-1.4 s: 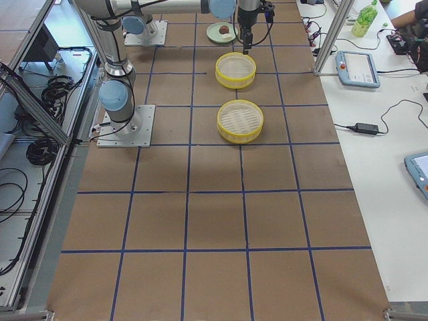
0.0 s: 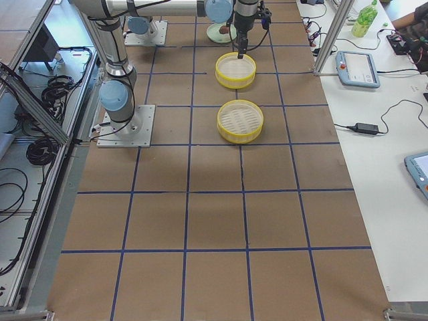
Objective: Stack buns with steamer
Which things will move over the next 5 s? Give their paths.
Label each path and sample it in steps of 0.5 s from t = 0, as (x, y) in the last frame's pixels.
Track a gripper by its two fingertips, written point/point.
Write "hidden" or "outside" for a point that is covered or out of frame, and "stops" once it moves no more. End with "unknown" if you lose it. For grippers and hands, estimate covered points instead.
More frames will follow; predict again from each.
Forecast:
left gripper: outside (220, 24)/(220, 20) (220, 27)/(220, 23) (223, 34)/(223, 30) (227, 42)/(227, 38) (230, 51)/(230, 47) (232, 50)/(232, 46) (231, 41)/(231, 36) (228, 35)/(228, 31) (225, 33)/(225, 29) (224, 31)/(224, 27)
right gripper: (240, 58)/(240, 55) (241, 61)/(241, 58) (245, 64)/(245, 61) (246, 67)/(246, 64) (246, 70)/(246, 66) (246, 72)/(246, 69) (247, 77)/(247, 74) (248, 88)/(248, 84) (247, 111)/(247, 107) (243, 134)/(243, 129) (241, 144)/(241, 139)

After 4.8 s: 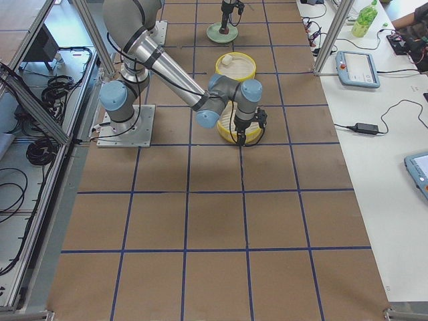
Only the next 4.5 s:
yellow steamer tray: (240, 121) (239, 122) (239, 106) (241, 82) (242, 62) (237, 61) stops
brown bun: (223, 29) (224, 29) hidden hidden hidden hidden hidden hidden hidden (232, 64)
left gripper: (223, 31)/(223, 27) (225, 31)/(225, 27) (226, 30)/(226, 27) (228, 30)/(228, 27) (230, 30)/(230, 27) (231, 32)/(231, 29) (232, 31)/(232, 28) (232, 35)/(232, 31) outside outside
right gripper: (241, 145)/(241, 140) (241, 142)/(241, 139) (241, 124)/(241, 122) (241, 98)/(241, 95) (240, 77)/(240, 74) (235, 75)/(235, 72) (234, 76)/(234, 73) (236, 77)/(236, 73) (238, 71)/(238, 67) (241, 64)/(241, 60)

